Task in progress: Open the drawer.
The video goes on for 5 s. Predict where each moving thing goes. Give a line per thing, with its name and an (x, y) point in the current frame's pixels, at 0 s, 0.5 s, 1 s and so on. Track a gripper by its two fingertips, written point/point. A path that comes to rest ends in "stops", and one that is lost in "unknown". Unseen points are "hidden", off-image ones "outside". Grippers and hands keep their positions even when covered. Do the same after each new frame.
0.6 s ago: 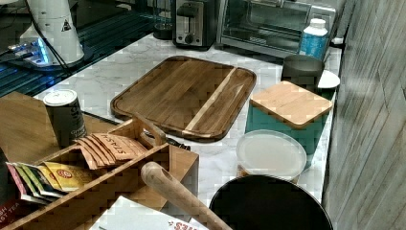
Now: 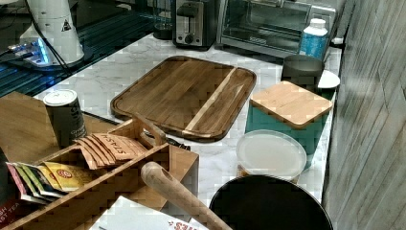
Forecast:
wooden drawer with black handle: (89, 164) (89, 164) (89, 164) (89, 164) (89, 164) (89, 164) (89, 164) (89, 164) (89, 163) (99, 155) (117, 139)
black robot gripper: outside outside outside (133, 97)/(167, 81) (134, 106)/(165, 91) (134, 118)/(163, 102) (130, 125)/(164, 110) (122, 130)/(158, 116) (113, 134)/(148, 120) (117, 127)/(151, 114) (133, 114)/(167, 103)

